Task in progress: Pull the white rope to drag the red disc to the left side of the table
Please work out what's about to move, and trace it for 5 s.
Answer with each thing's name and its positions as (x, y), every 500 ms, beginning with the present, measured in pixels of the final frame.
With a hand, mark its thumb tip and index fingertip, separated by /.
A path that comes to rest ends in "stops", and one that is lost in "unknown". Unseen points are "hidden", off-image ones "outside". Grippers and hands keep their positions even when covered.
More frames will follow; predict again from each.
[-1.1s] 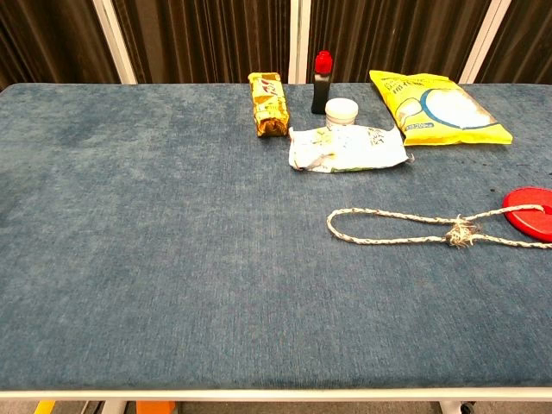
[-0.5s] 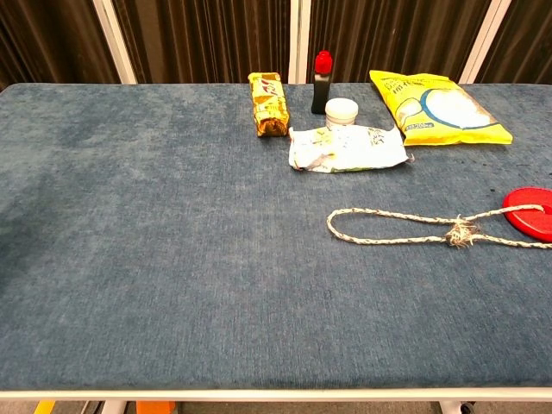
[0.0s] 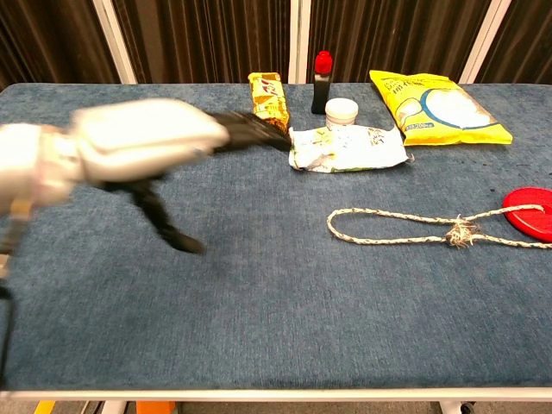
white rope loop: (448, 228) (448, 228) (448, 228) (443, 229) (382, 225) (281, 191) (84, 171) (38, 177) (43, 177) (53, 171) (62, 179)
red disc: (539, 214) (539, 214) (539, 214) (539, 214) (481, 218) (387, 213) (154, 182) (83, 174) stops
five-fingered robot hand: (202, 249)/(290, 147) (280, 284)/(372, 205) (286, 297)/(376, 232) (279, 279)/(361, 220) (251, 263)/(316, 219) (178, 173)/(197, 144) outside outside outside (32, 153)/(85, 63) outside

